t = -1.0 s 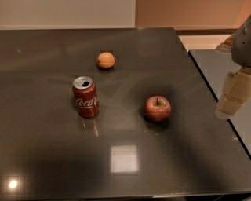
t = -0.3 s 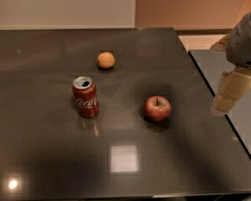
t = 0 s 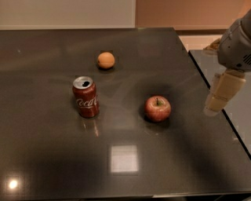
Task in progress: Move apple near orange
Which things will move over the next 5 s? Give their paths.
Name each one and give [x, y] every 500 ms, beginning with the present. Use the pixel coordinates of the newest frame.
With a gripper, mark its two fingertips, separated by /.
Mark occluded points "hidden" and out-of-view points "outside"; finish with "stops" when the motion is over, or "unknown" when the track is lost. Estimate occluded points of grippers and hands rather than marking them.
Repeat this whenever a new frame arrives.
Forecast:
red apple: [157, 109] [157, 109] [157, 109] [157, 109] [157, 109] [156, 108] [154, 105] [153, 91] [150, 77] [144, 69] [138, 65]
robot gripper: [209, 114]/[204, 51] [196, 116]/[190, 60] [184, 120]/[181, 66] [175, 128]/[173, 75] [168, 131]/[166, 84] [162, 127]/[161, 90] [156, 118]/[155, 94] [153, 103]/[153, 81] [151, 88]/[151, 67] [145, 80]/[146, 61] [138, 75]/[140, 57]

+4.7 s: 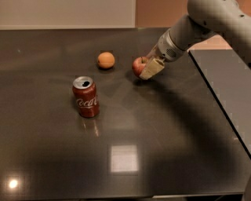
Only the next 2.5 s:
red apple: [142, 67] [135, 65] [128, 62] stops
robot gripper: [143, 77]/[144, 58] [135, 74]/[137, 57] [128, 71]/[131, 55] [127, 70]/[130, 54] [126, 73]/[131, 51] [126, 76]/[133, 49]

